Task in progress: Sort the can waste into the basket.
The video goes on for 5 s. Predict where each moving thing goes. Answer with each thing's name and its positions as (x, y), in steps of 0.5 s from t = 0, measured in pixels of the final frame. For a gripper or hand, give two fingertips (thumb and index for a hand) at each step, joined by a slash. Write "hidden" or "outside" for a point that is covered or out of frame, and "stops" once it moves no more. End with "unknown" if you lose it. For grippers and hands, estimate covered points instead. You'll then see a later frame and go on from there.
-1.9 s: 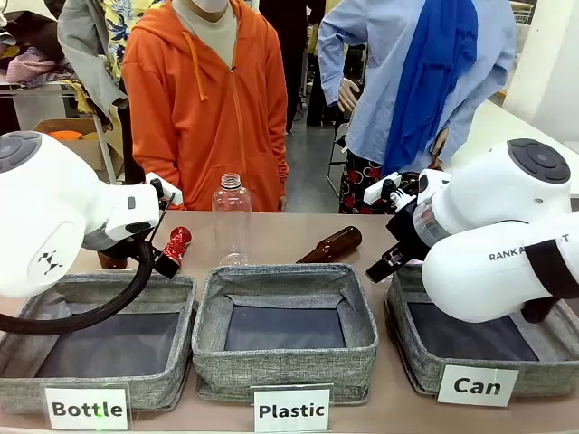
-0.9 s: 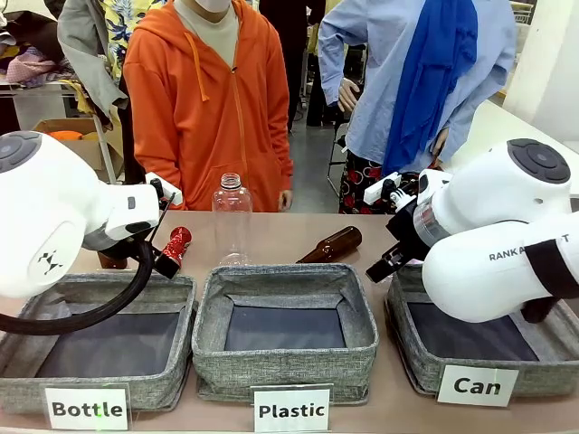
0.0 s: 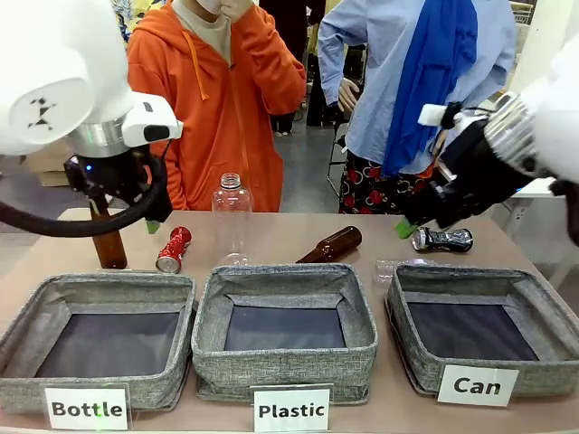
large clear plastic bottle: (233, 222) (233, 222) (233, 222) (233, 222) (233, 222) (233, 222) (233, 222) (233, 222) (233, 222) (233, 221) (245, 208)
hand on the left: outside outside outside outside outside outside outside (232, 183)/(243, 180) (245, 182)/(244, 190) (248, 182)/(243, 195) (261, 156)/(256, 176)
hand on the right: (223, 6)/(226, 1) (229, 38)/(234, 33) (247, 112)/(252, 113) (264, 186)/(271, 193) outside (277, 206)/(280, 212) stops
robot's left gripper: (152, 231)/(105, 211) (146, 239)/(100, 218) (146, 238)/(100, 217) (169, 218)/(132, 206) (53, 200)/(40, 224) outside outside outside (1, 180)/outside (135, 193)/(97, 200) (102, 170)/(67, 185)
robot's right gripper: (441, 227)/(402, 230) (440, 232)/(400, 237) (439, 232)/(400, 236) (464, 229)/(427, 222) outside/(568, 171) outside outside stops

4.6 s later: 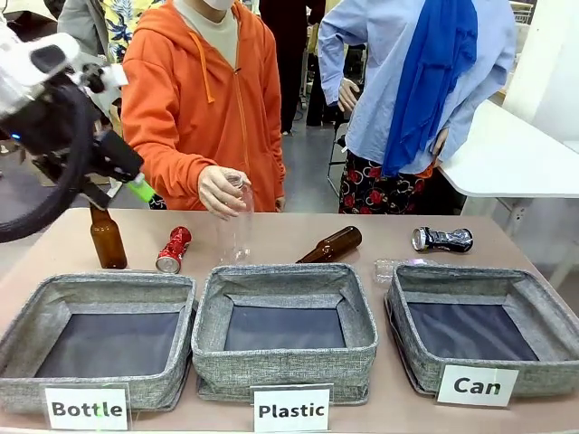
large clear plastic bottle: (233, 221) (248, 204) (270, 270) (286, 301) stops
hand on the left: (249, 182)/(242, 196) (264, 149)/(260, 171) (320, 243)/(315, 258) (312, 276)/(313, 296) (275, 182)/(284, 197) (246, 158)/(249, 169) (251, 156)/(256, 167) (241, 161)/(246, 171) (198, 174)/(197, 183) (113, 220)/(80, 228) (118, 236)/(96, 250)
robot's left gripper: (147, 199)/(109, 204) (59, 155)/(28, 176) outside outside outside (72, 159)/(32, 171) (184, 199)/(142, 190) (183, 215)/(142, 210) (185, 212)/(144, 208) (153, 186)/(118, 189) outside

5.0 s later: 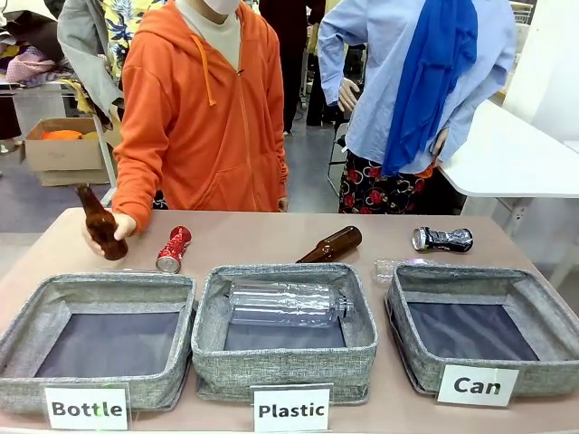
brown glass bottle: (102, 225) (93, 204) (123, 292) (126, 317) (127, 314) stops
hand on the left: (118, 236)/(96, 250) (112, 220)/(78, 216) (125, 284)/(115, 311) (138, 286)/(131, 313) (220, 198)/(224, 215) (246, 153)/(250, 164) (253, 153)/(258, 165) (247, 158)/(252, 170) (251, 160)/(256, 173) (255, 163)/(262, 176) (254, 166)/(261, 182)
hand on the right: (280, 206)/(283, 212) (279, 206)/(282, 212) (276, 204)/(278, 211) (274, 202)/(276, 210) (272, 202)/(274, 210) (273, 200)/(276, 208) (280, 200)/(284, 207) (275, 204)/(280, 210) (303, 205)/(314, 207) (356, 217)/(373, 220) (378, 250)/(396, 260)
robot's left gripper: outside outside outside outside outside (17, 172)/outside (154, 202)/(114, 206) (202, 239)/(164, 234) (193, 251)/(156, 247) (197, 261)/(163, 257) (185, 261)/(175, 260)

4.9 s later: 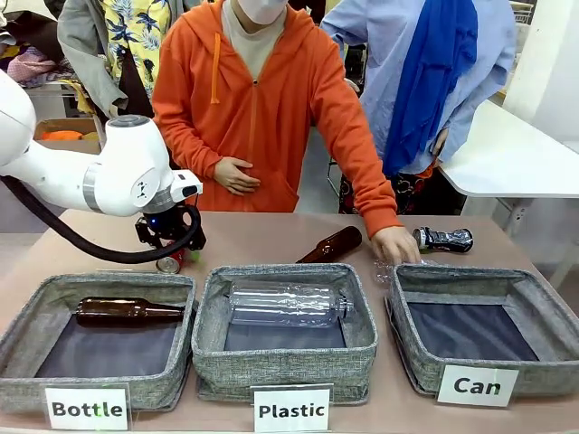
crushed red can: (174, 250) (172, 250) (157, 234) (139, 214) (96, 231) (85, 256) (124, 252) (335, 231) (507, 265) (540, 281) (532, 289)
small clear bottle with pink label: (407, 271) (385, 242) (346, 268) (304, 308) (265, 342) (258, 348) stops
hand on the left: (252, 165)/(260, 182) (258, 167)/(267, 183) (257, 168)/(265, 185) (253, 170)/(261, 188) (255, 170)/(263, 187) (256, 169)/(267, 183) (249, 168)/(260, 181) (252, 168)/(263, 180) outside (247, 176)/(254, 188) (247, 174)/(256, 185)
hand on the right: (379, 258)/(397, 266) (372, 220)/(390, 236) (342, 239)/(356, 251) (307, 272)/(316, 278) (306, 214)/(314, 221) (297, 202)/(306, 205) outside outside outside outside outside
robot's left gripper: (190, 261)/(170, 258) (184, 260)/(173, 258) (182, 259)/(174, 257) (152, 227)/(143, 225) (106, 239)/(102, 233) (97, 280)/(99, 270) (120, 267)/(122, 257) (346, 247)/(345, 233) (537, 288)/(532, 273) (544, 309)/(540, 295) (543, 303)/(534, 275)

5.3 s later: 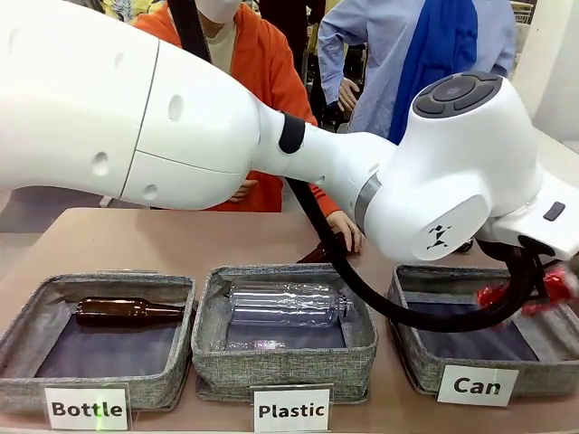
brown glass bottle: (328, 248) (299, 230) (237, 200) (179, 200) (145, 259) (111, 318) (97, 342) stops
crushed red can: (527, 294) (486, 301) (501, 336) (503, 344) stops
hand on the left: (248, 172)/(257, 183) (252, 187)/(258, 199) (238, 187)/(242, 213) (193, 190)/(184, 218) (170, 233)/(159, 257) (147, 276)/(134, 297) (164, 261)/(155, 278) (209, 207)/(208, 220) (254, 154)/(261, 162) stops
hand on the right: (329, 237)/(348, 250) (292, 214)/(313, 222) (246, 181)/(253, 201) (243, 191)/(244, 199) (250, 190)/(250, 198) (257, 190)/(256, 197) (266, 193)/(265, 201) (276, 199)/(278, 207) (287, 205)/(290, 212) (275, 206)/(279, 212) (275, 206)/(279, 212)
robot's left gripper: (542, 309)/(528, 259) (534, 297)/(519, 250) (522, 287)/(505, 240) (432, 246)/(415, 206) (365, 246)/(350, 210) (365, 247)/(350, 211) (365, 250)/(351, 214) (317, 230)/(303, 202) (147, 203)/(147, 207) (25, 195)/(53, 233) outside/(30, 233)
robot's right gripper: outside outside outside outside outside outside outside outside outside (540, 272)/(545, 195) (498, 277)/(500, 223)

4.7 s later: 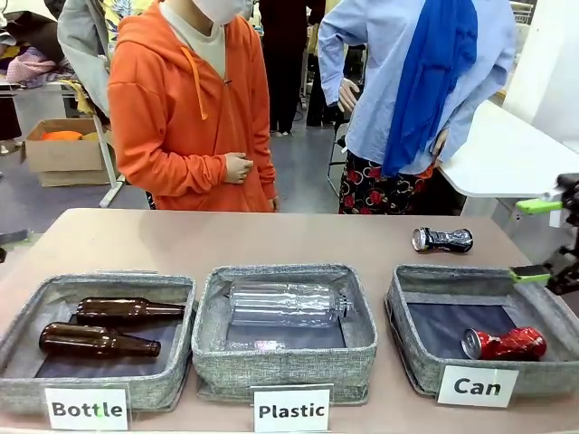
hand on the right: (271, 206)/(274, 212) (277, 207)/(281, 212) stops
robot's right gripper: (516, 273)/(521, 209) (499, 277)/(501, 222) (501, 276)/(505, 220) (501, 276)/(505, 220) (501, 262)/(495, 219) (519, 241)/(486, 226) (518, 242)/(487, 226) (487, 221)/(456, 213) (460, 202)/(437, 211) (444, 211)/(450, 232) (446, 212)/(452, 232)

